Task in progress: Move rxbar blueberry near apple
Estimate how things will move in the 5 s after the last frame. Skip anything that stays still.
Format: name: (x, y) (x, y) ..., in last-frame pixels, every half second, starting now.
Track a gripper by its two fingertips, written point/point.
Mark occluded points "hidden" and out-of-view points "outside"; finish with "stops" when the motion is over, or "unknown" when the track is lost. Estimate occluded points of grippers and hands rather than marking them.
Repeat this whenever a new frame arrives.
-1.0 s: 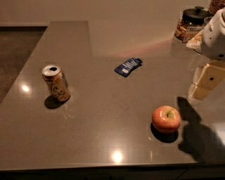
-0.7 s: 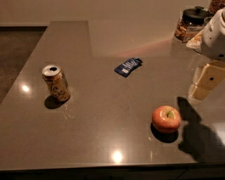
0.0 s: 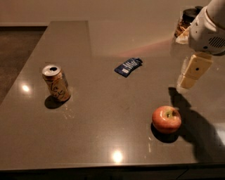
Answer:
blue snack bar: (128, 67) (128, 67) (128, 67) (128, 67) (128, 67) (128, 67) (128, 67) (129, 67) (131, 68) (139, 74) (147, 83)
robot gripper: (181, 91)/(177, 41) (170, 82)/(165, 38) (161, 75)/(153, 37) (152, 75)/(141, 40) (142, 75)/(128, 42) (137, 75)/(121, 45) (135, 76)/(119, 50) (131, 73)/(122, 60) (131, 71)/(126, 63) (139, 76)/(134, 68) (147, 86)/(142, 77)

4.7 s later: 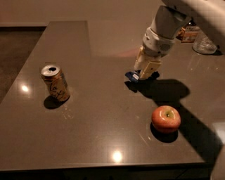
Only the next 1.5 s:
blue snack bar: (142, 76) (150, 87) (151, 93) (149, 95)
robot gripper: (142, 78)/(136, 70) (149, 90)/(144, 80) (151, 95)/(146, 86) (150, 98)/(146, 88)

